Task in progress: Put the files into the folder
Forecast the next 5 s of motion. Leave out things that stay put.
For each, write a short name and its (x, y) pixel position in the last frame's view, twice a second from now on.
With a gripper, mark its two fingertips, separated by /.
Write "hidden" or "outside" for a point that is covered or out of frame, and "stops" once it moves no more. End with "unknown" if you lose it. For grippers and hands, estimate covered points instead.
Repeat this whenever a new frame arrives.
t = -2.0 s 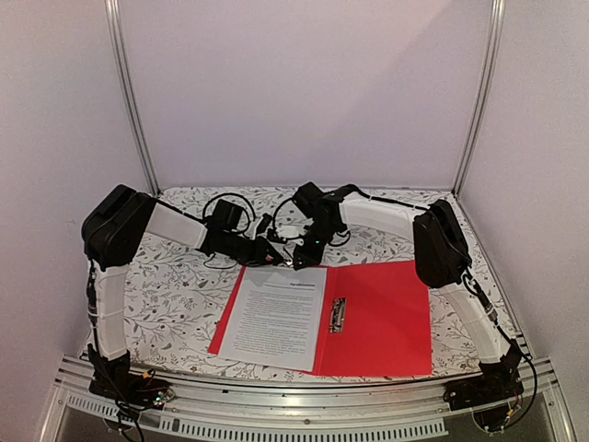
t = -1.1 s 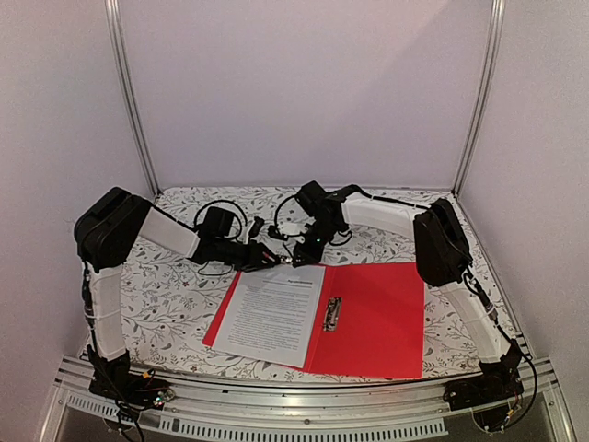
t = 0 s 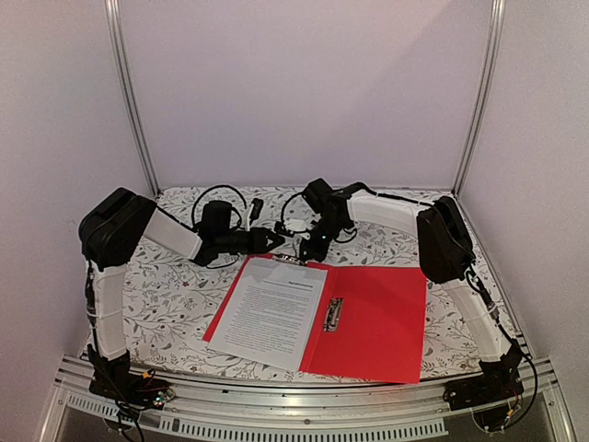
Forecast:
printed white sheet with heading: (271, 313) (270, 315) (270, 317) (268, 316) (267, 318) (266, 323) stops
left gripper: (283, 243)/(285, 240) (279, 247)/(282, 245) (276, 249)/(279, 246) (272, 248)/(275, 245) (269, 250)/(272, 248) (268, 257)/(271, 255) (268, 262)/(271, 260) (272, 251)/(275, 248) (276, 240)/(279, 237) (280, 239)/(282, 236) (283, 238)/(285, 235)
right gripper: (299, 261)/(303, 262) (299, 261)/(303, 263) (299, 262)/(303, 263) (299, 258)/(302, 260) (297, 257)/(301, 259) (295, 261)/(298, 263) (292, 264)/(296, 266) (295, 273)/(298, 275) (297, 282)/(301, 283) (298, 292)/(301, 294) (298, 302)/(302, 304)

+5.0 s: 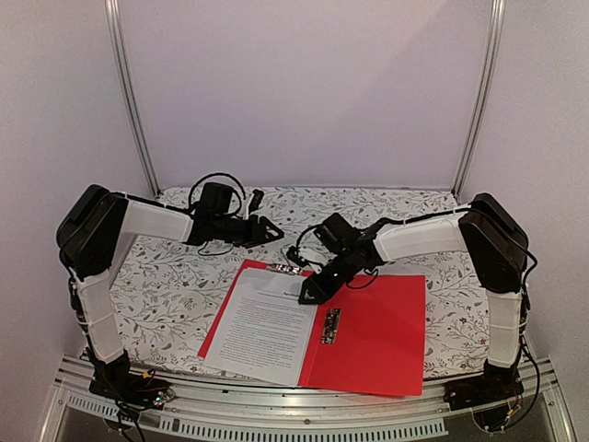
left gripper: (283, 238)/(285, 235) (283, 244)/(286, 241) (284, 249)/(287, 247) (291, 257)/(294, 255) (292, 262)/(294, 260) (287, 265)/(290, 262) (267, 274)/(270, 271) (253, 282)/(256, 280) (254, 291)/(257, 288) (255, 295)/(257, 292) (257, 288)/(260, 285)
right gripper: (298, 302)/(302, 304) (297, 302)/(301, 304) (296, 303)/(300, 305) (296, 303)/(299, 305) (294, 303)/(298, 305) (294, 303)/(298, 305) (293, 302)/(297, 304) (289, 307)/(293, 309) (281, 322)/(285, 324) stops

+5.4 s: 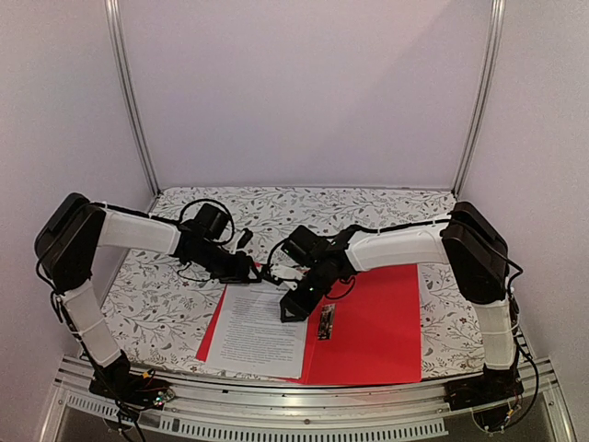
left gripper: (260, 283)/(262, 280) (261, 283)/(264, 280) (262, 282)/(265, 279) (264, 280)/(267, 277) (266, 278)/(269, 275) (267, 277)/(270, 274) (270, 274)/(273, 271) (271, 273)/(274, 270) (272, 272)/(275, 269) (274, 270)/(277, 267) (277, 267)/(280, 264)
right gripper: (281, 320)/(284, 322) (279, 315)/(283, 318) (282, 317)/(286, 319) (283, 317)/(287, 319) (286, 315)/(290, 317) (289, 315)/(293, 317) (289, 314)/(293, 316) (298, 304)/(301, 306) (311, 301)/(314, 303) stops

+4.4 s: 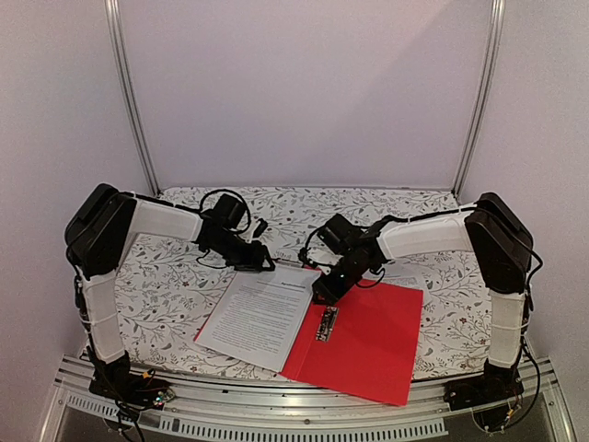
left gripper: (273, 271)/(276, 268) (276, 268)/(279, 265) (276, 266)/(279, 263) (269, 266)/(272, 263) (260, 277)/(263, 275) (259, 292)/(262, 289) (262, 300)/(265, 297) (264, 302)/(267, 299) (266, 301)/(268, 299) stops
right gripper: (312, 302)/(316, 304) (312, 302)/(316, 304) (312, 302)/(316, 304) (311, 301)/(315, 303) (310, 295)/(314, 297) (309, 287)/(312, 289) (304, 281)/(307, 284) (306, 279)/(309, 281) (308, 279)/(312, 281) (309, 278)/(313, 280) (313, 277)/(317, 278)

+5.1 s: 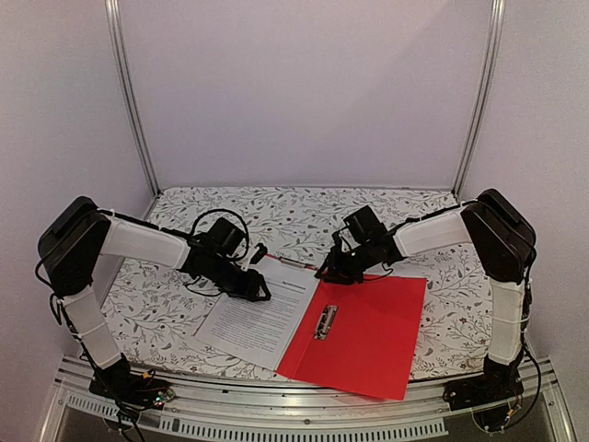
left gripper: (269, 300)/(271, 297) (270, 300)/(272, 297) (272, 294)/(275, 291) (272, 287)/(276, 284) (248, 264)/(263, 258) (240, 276)/(260, 267) (243, 291)/(262, 282) (242, 301)/(262, 293) (242, 302)/(262, 295) (245, 300)/(265, 293) (248, 294)/(268, 287)
right gripper: (314, 276)/(318, 278) (318, 277)/(321, 279) (316, 273)/(320, 274) (314, 269)/(318, 271) (299, 275)/(303, 278) (302, 262)/(305, 264) (307, 257)/(311, 259) (307, 263)/(311, 265) stops

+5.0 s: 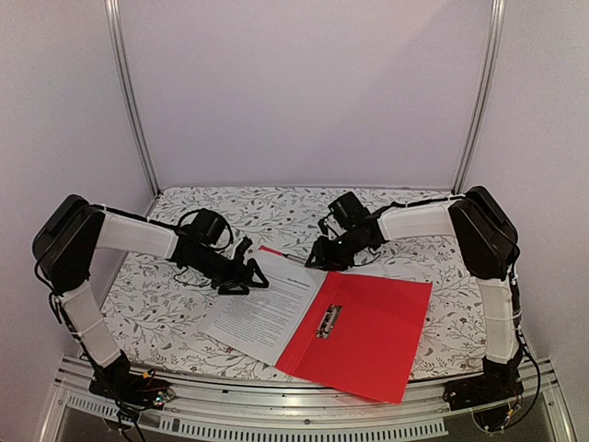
left gripper: (248, 294)/(269, 286) (252, 291)/(272, 284) (252, 286)/(271, 280) (249, 300)/(269, 296) (249, 304)/(269, 302) (249, 307)/(269, 304) (249, 309)/(270, 306) (254, 306)/(274, 303) (259, 301)/(279, 298) (263, 298)/(283, 296) (264, 298)/(284, 296)

